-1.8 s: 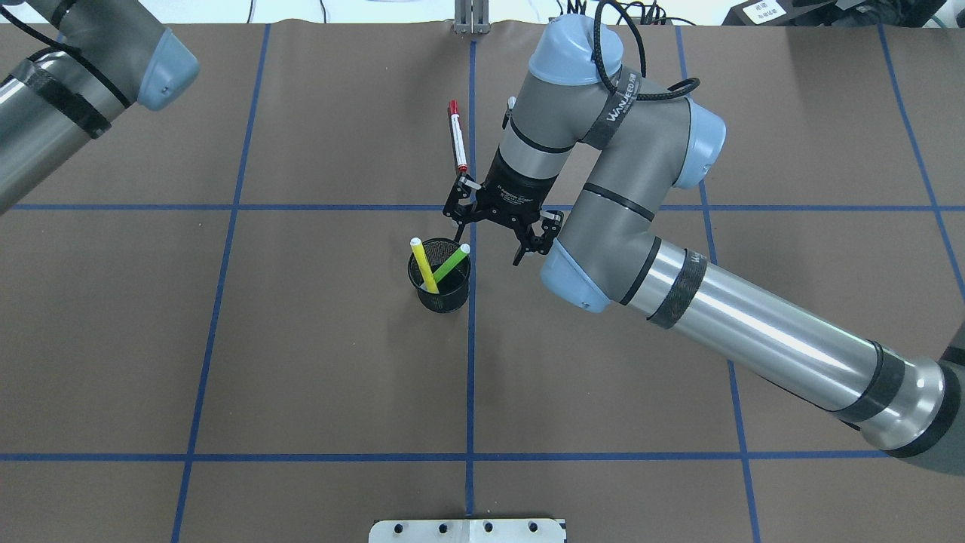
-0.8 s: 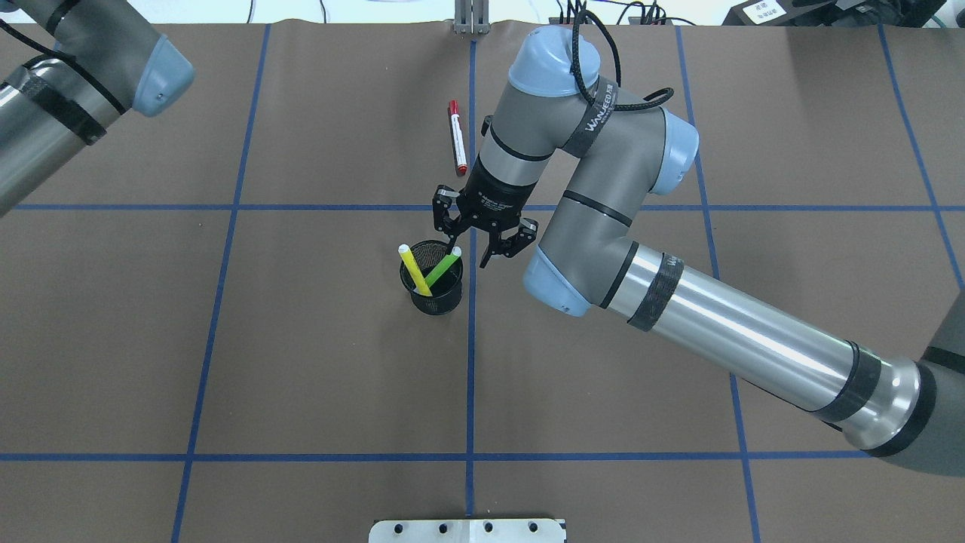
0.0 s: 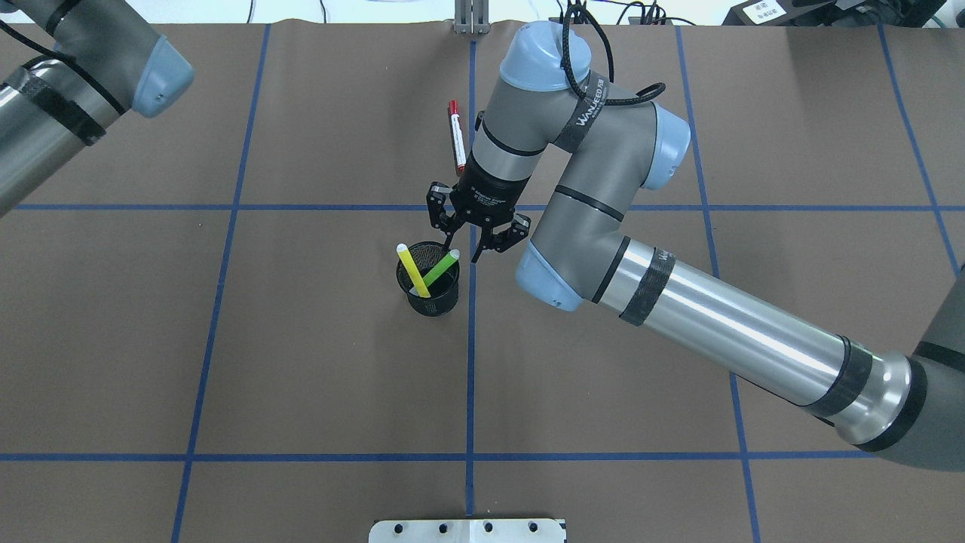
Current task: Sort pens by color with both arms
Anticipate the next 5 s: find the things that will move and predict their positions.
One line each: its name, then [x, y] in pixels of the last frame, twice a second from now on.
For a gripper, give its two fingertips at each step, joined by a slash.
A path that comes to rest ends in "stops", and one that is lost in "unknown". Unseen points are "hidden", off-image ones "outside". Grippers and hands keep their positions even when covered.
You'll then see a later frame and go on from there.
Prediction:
green marker: [436, 273] [436, 273] [436, 273] [436, 273] [436, 273] [438, 274] [439, 274] [447, 248] [465, 177] [472, 78] [452, 45]
yellow marker: [415, 273] [415, 273] [415, 273] [415, 273] [415, 273] [429, 278] [445, 284] [439, 278] [432, 268] [434, 279] [434, 279]
robot's right gripper: [444, 243]/[470, 253] [435, 238]/[461, 248] [433, 240]/[460, 251] [435, 242]/[463, 254] [433, 248]/[461, 260] [438, 255]/[456, 262] [445, 258]/[456, 262] [447, 244]/[459, 250] [480, 164]/[493, 171] [481, 68]/[494, 75] [456, 38]/[468, 42]

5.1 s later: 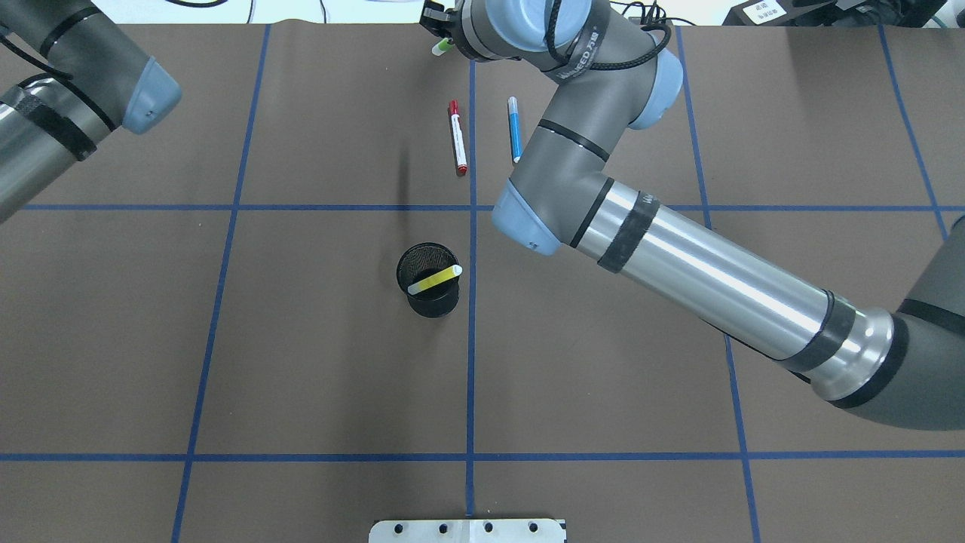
green marker: [449, 41] hidden hidden hidden hidden [427, 131] [427, 131] [427, 131] [427, 131] hidden hidden
robot's left gripper: outside outside outside/[233, 3] outside/[233, 8] outside/[232, 10] outside/[245, 19] [252, 14]/[306, 34] [310, 46]/[362, 72] [371, 107]/[416, 144] [420, 157]/[456, 207] [464, 202]/[496, 253]
robot's right gripper: [454, 37]/[466, 41] [441, 48]/[452, 50] [429, 77]/[440, 78] [427, 84]/[438, 84] [420, 91]/[432, 91] [384, 72]/[437, 72] [454, 12]/[511, 19] outside/[606, 3] outside/[665, 17] [639, 13]/[689, 37] [661, 25]/[708, 51]

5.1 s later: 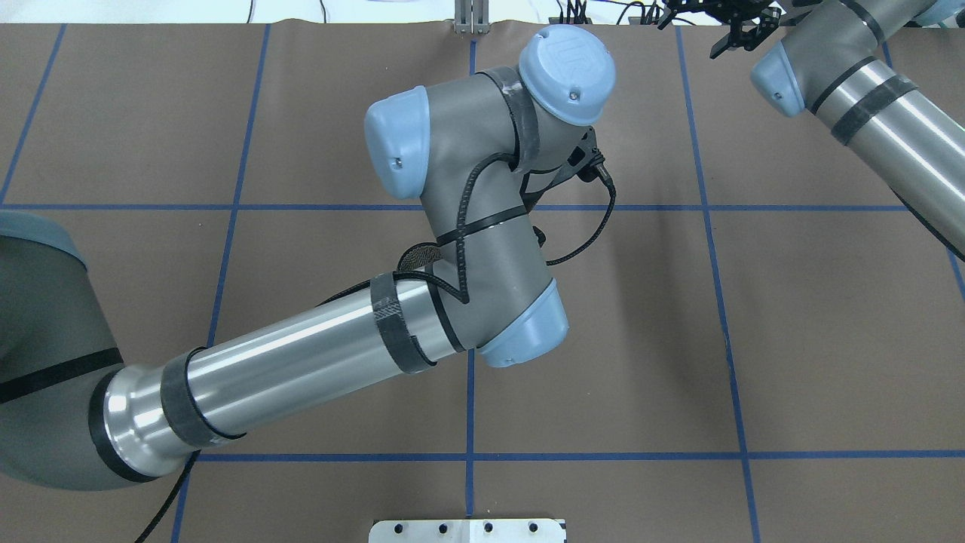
yellow marker: hidden [434, 279] [434, 279] [434, 279] [434, 279] [434, 280] [435, 281] [438, 284] [450, 277] [455, 259] hidden
robot's left gripper: [467, 203]/[499, 254] [464, 210]/[491, 264] [458, 242]/[482, 295] [452, 257]/[474, 306] [450, 259]/[466, 296] [448, 266]/[460, 294] [448, 273]/[455, 289] [448, 276]/[453, 287] [462, 267]/[467, 278] [460, 242]/[466, 254] [451, 196]/[459, 209]
robot's right gripper: [662, 26]/[710, 53] [669, 34]/[716, 61] [672, 38]/[719, 65] [674, 41]/[721, 67] [675, 42]/[722, 68] [675, 42]/[722, 68] [675, 42]/[722, 68] [675, 41]/[721, 67] [674, 40]/[721, 67] [670, 35]/[718, 62] [669, 31]/[716, 58]

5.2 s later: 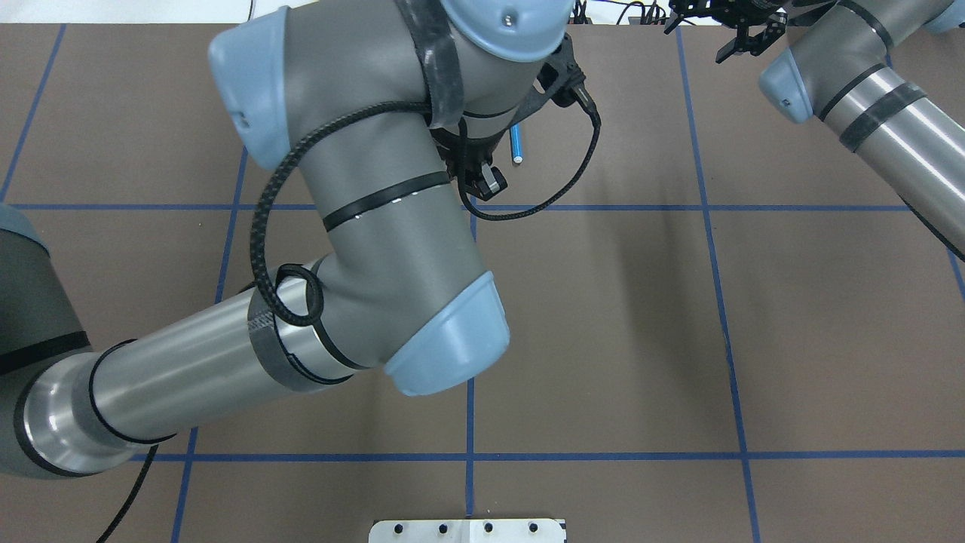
robot's left gripper: [442, 160]/[451, 172] [423, 93]/[434, 102] [399, 52]/[410, 58] [369, 53]/[380, 56] [363, 75]/[374, 76] [381, 84]/[392, 85] [384, 84]/[401, 86] [368, 80]/[423, 83] [360, 47]/[416, 47] [368, 51]/[423, 58] [296, 63]/[355, 67]
robot's right gripper: [668, 30]/[716, 57] [667, 28]/[715, 54] [666, 24]/[714, 50] [664, 22]/[712, 48] [665, 24]/[713, 50] [666, 23]/[714, 49] [665, 21]/[713, 47] [673, 13]/[723, 36] [678, 14]/[730, 28] [706, 28]/[758, 46] [745, 23]/[798, 44]

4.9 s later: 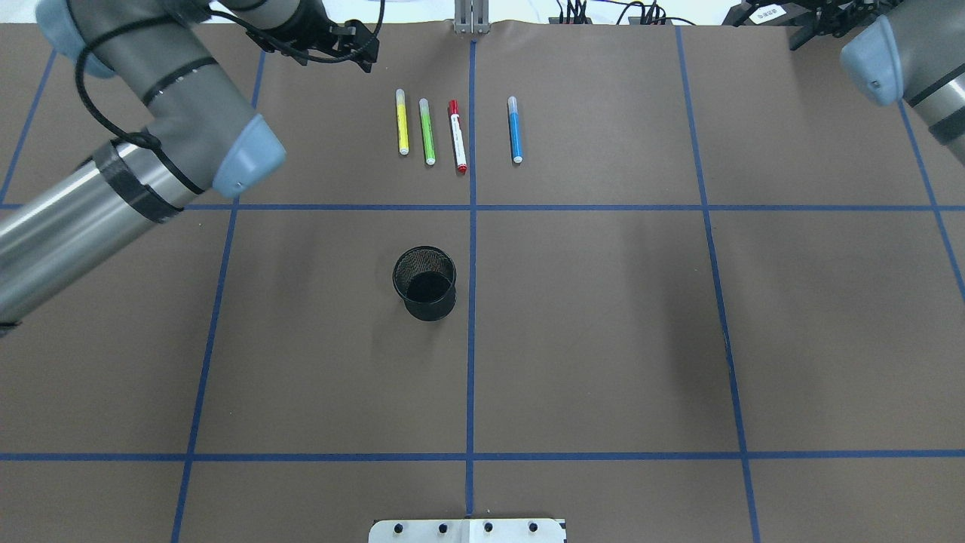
robot's left gripper: [309, 60]/[368, 67] [210, 54]/[268, 48] [90, 64]/[145, 74] outside/[68, 117] outside outside outside outside outside outside outside
robot's right gripper: [736, 24]/[788, 45] [833, 42]/[884, 51] [961, 66]/outside outside outside outside outside outside outside outside outside

